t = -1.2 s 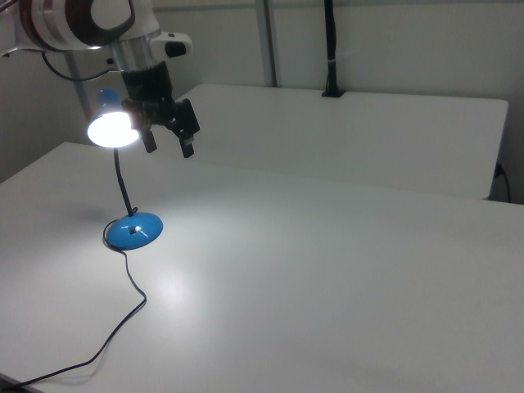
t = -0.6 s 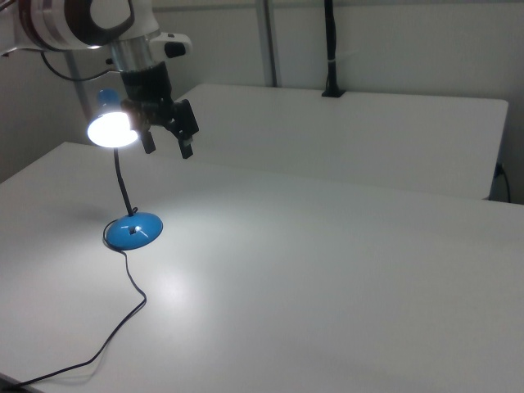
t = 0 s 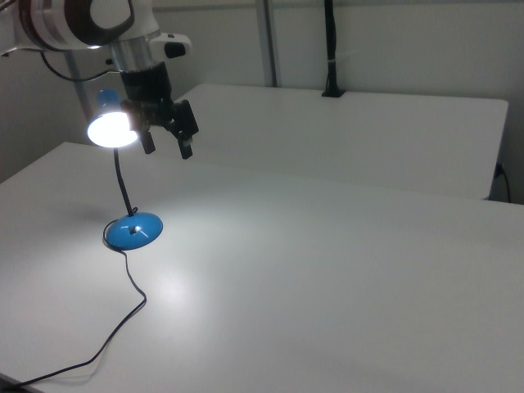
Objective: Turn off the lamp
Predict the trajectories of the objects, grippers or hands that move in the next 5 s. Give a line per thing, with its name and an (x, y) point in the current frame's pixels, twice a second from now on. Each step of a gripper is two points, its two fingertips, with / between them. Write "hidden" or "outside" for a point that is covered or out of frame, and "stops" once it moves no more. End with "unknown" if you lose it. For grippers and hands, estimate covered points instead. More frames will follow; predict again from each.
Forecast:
gripper: (187, 157)/(154, 153) (182, 161)/(162, 159) (171, 163)/(171, 163) (171, 163)/(171, 163) (170, 168)/(169, 168) (159, 211)/(158, 211) (148, 236)/(147, 236) (142, 242)/(141, 242) (139, 237)/(138, 237) (135, 236)/(135, 236) (136, 233)/(136, 233)

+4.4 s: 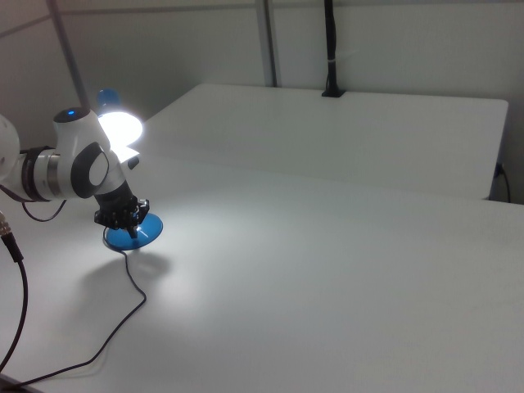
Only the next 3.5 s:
gripper: (136, 236)/(135, 236) (136, 233)/(136, 233) (136, 233)/(135, 233) (136, 234)/(135, 234) (138, 245)/(138, 245) (157, 209)/(156, 209) (165, 172)/(163, 172) (185, 161)/(157, 157)

